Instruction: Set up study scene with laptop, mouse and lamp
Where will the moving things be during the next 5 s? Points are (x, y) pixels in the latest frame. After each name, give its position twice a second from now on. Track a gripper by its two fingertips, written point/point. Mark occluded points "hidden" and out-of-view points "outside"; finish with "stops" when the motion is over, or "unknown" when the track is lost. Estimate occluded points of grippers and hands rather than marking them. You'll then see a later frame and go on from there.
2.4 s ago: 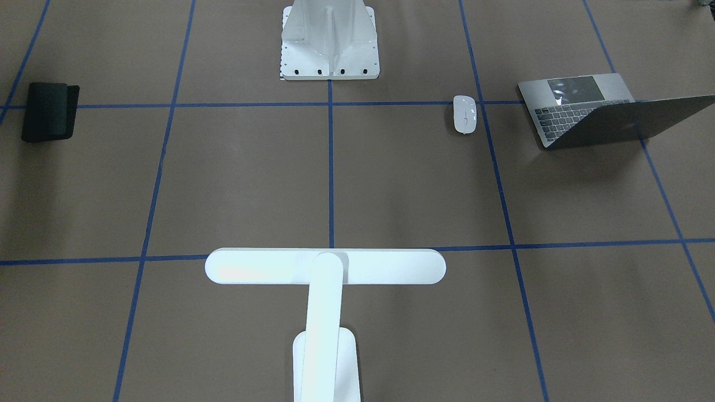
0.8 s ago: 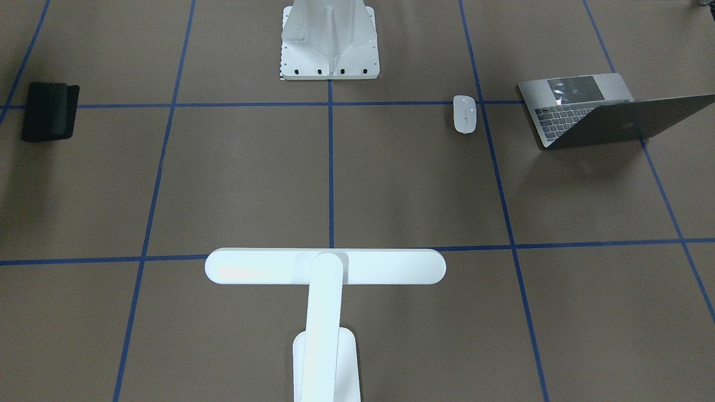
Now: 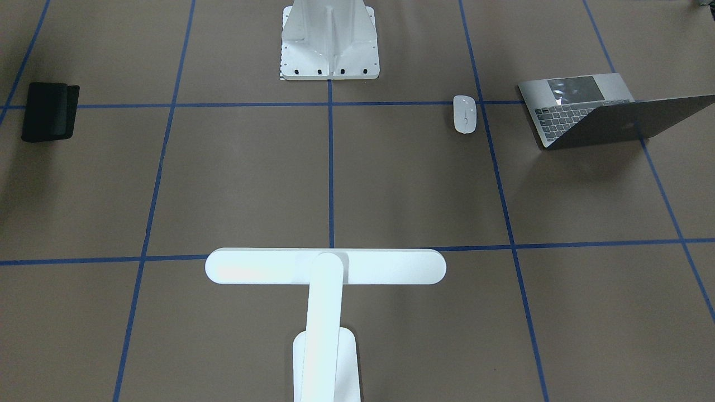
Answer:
grey laptop: (606, 112) (606, 112) (606, 112) (606, 112) (608, 119) (611, 127) (602, 141) (573, 165) (515, 179) (455, 191) (405, 204)
robot's left gripper: outside (703, 82)/(707, 113) (678, 91)/(681, 124) (663, 94)/(664, 127) (657, 95)/(659, 121) (649, 116)/(649, 119) (633, 138)/(633, 140) (610, 158)/(611, 161) (544, 177)/(544, 180) (466, 191)/(466, 194) (406, 214)/(406, 216)

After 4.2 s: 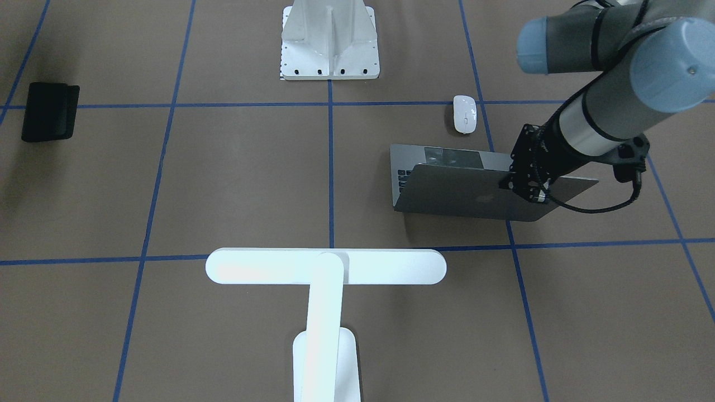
grey laptop: (483, 183) (432, 197) (381, 210) (352, 217) (348, 217) stops
robot's left gripper: (506, 184)/(506, 186) (437, 199)/(438, 202) (382, 226)/(383, 229) (354, 240)/(354, 243) (349, 237)/(349, 240) (361, 216)/(356, 241) (421, 161)/(403, 194) (481, 146)/(449, 167) (531, 138)/(490, 148) (614, 145)/(567, 148) (677, 139)/(628, 136)

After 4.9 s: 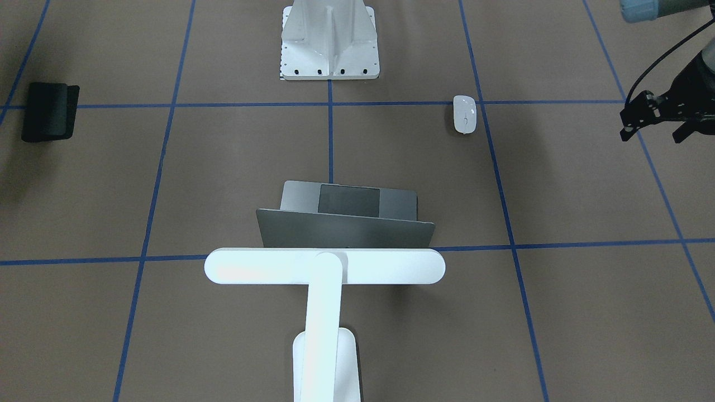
black mouse pad: (49, 112) (49, 112) (49, 112) (50, 112) (50, 112) (51, 112) (57, 111) (88, 113) (124, 117) (144, 133) (163, 150)
robot's left gripper: (673, 140)/(624, 138) (698, 136)/(648, 131) (714, 134)/(664, 127) outside/(673, 125) outside/(684, 127) outside/(684, 128) outside/(685, 129) outside/(697, 128) outside/(706, 128) outside/(714, 131) outside
robot's right gripper: outside (8, 121)/outside (21, 126)/outside (36, 131)/(6, 135) (44, 128)/(16, 134) (47, 128)/(26, 133) (42, 129)/(42, 129) (63, 127)/(62, 127) (116, 127)/(115, 127) (158, 146)/(158, 146) (178, 168)/(178, 168)

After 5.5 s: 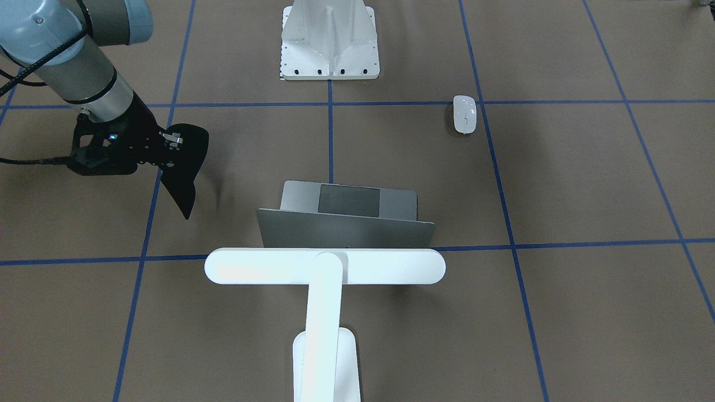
black mouse pad: (183, 166) (183, 170) (187, 181) (203, 208) (209, 218) stops
robot's left gripper: outside outside outside outside outside outside/(695, 148) (661, 148)/(614, 148) (583, 143)/(541, 144) (533, 139)/(494, 139) (505, 132)/(468, 132) (491, 123)/(456, 120)
robot's right gripper: (174, 172)/(174, 172) (173, 173)/(172, 173) (175, 181)/(171, 181) (190, 183)/(155, 184) (185, 184)/(135, 185) (159, 187)/(110, 189) (121, 181)/(72, 184) (78, 173)/(27, 179) (42, 166)/outside (9, 159)/outside outside

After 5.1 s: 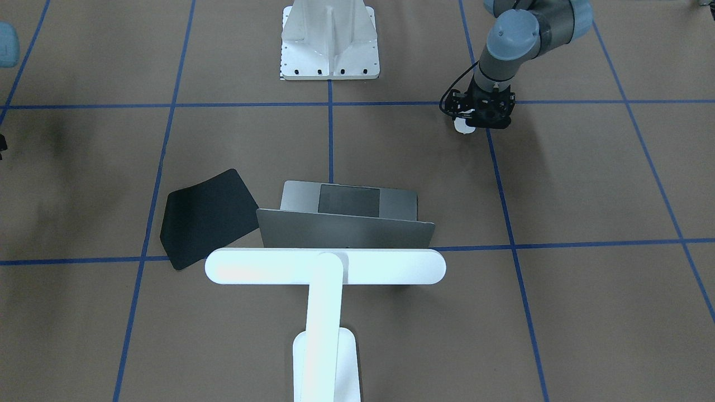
white computer mouse: (465, 114) (465, 114) (465, 114) (463, 111) (461, 109) (438, 110) (410, 111) (377, 117) (330, 134) (284, 150) (263, 163)
robot's left gripper: (489, 121)/(455, 119) (480, 115)/(446, 112) (486, 115)/(453, 112) (478, 115)/(456, 113) (474, 112)/(452, 110) (451, 107)/(429, 104) (419, 107)/(395, 105) (391, 111)/(366, 111) (342, 120)/(316, 121) (295, 146)/(268, 148) (264, 175)/(236, 178)

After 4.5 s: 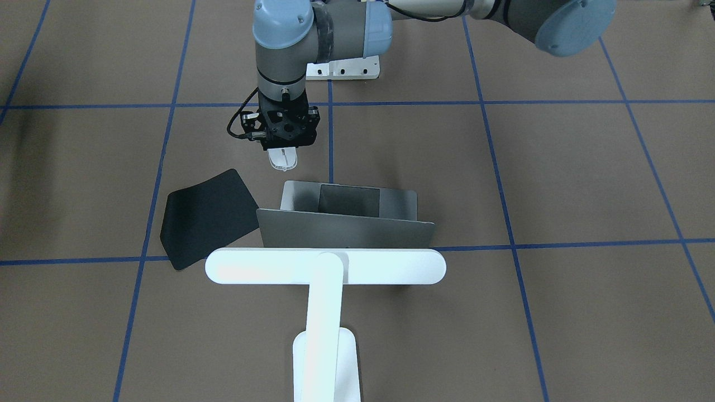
white computer mouse: (283, 151) (263, 164) (243, 176) (232, 185) (230, 188) stops
robot's left gripper: (294, 146)/(267, 149) (263, 176)/(235, 179) (251, 187)/(224, 190) (242, 181)/(216, 184) (242, 174)/(205, 179) (251, 167)/(210, 170) (352, 139)/(307, 138) (450, 132)/(404, 130) (561, 148)/(510, 145) (669, 161)/(615, 156) outside/(708, 171)

